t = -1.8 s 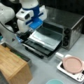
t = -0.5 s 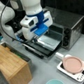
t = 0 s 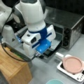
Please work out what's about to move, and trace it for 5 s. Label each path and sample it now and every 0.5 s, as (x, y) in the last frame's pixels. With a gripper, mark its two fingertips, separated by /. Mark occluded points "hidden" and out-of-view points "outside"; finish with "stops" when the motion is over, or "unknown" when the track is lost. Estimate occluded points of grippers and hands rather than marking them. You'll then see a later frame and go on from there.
gripper: (39, 55)/(49, 48) (40, 68)/(50, 59) (44, 81)/(54, 71) outside/(57, 77) outside/(57, 78) outside/(58, 79) outside/(60, 81) outside/(58, 80) outside/(57, 75) outside/(57, 76) outside/(58, 78)

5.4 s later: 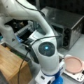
gripper: outside/(58, 79) outside/(57, 81) outside/(57, 82) outside outside outside outside outside outside outside/(59, 83) (55, 83)/(60, 80)

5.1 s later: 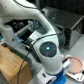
orange toy carrot: hidden hidden (72, 69) (75, 64) (75, 63) (75, 63) (74, 64) (74, 65) stops
gripper: (56, 83)/(60, 79) (62, 76)/(66, 72) (67, 69)/(71, 66) (70, 64)/(74, 61) (70, 63)/(74, 60) (70, 63)/(74, 60) (70, 65)/(74, 62) (69, 66)/(77, 60) (69, 66)/(77, 59) (68, 65)/(76, 58) (64, 66)/(72, 58)

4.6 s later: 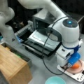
teal bowl: (55, 83) (55, 83) (55, 83) (55, 83) (55, 83) (55, 83) (55, 83) (55, 83) (55, 83) (56, 83) (56, 82)
gripper: (67, 65)/(75, 57) (63, 67)/(70, 59) (56, 77)/(62, 66) outside/(57, 74) outside/(59, 80) outside/(58, 82) outside outside outside outside/(55, 82) outside

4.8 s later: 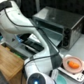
teal bowl: (56, 83) (56, 80) (56, 78) (57, 75) (57, 73) (59, 70) (62, 67) (61, 63) (59, 58) (56, 52) (52, 46)
gripper: outside/(55, 82) outside outside outside (54, 83)/(54, 82) (55, 82)/(55, 81) (58, 76)/(58, 75) (57, 75)/(57, 74) (54, 67)/(54, 67) (49, 55)/(49, 54) (45, 51)/(46, 51)

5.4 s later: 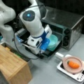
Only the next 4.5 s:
teal bowl: (50, 41) (48, 39) (47, 36) (46, 36) (45, 36) (43, 38) stops
gripper: (45, 46)/(45, 46) (42, 42)/(42, 41) (42, 40)/(42, 40) (41, 38)/(42, 38) (41, 39)/(41, 38) (39, 41)/(43, 36) (38, 42)/(44, 35) stops

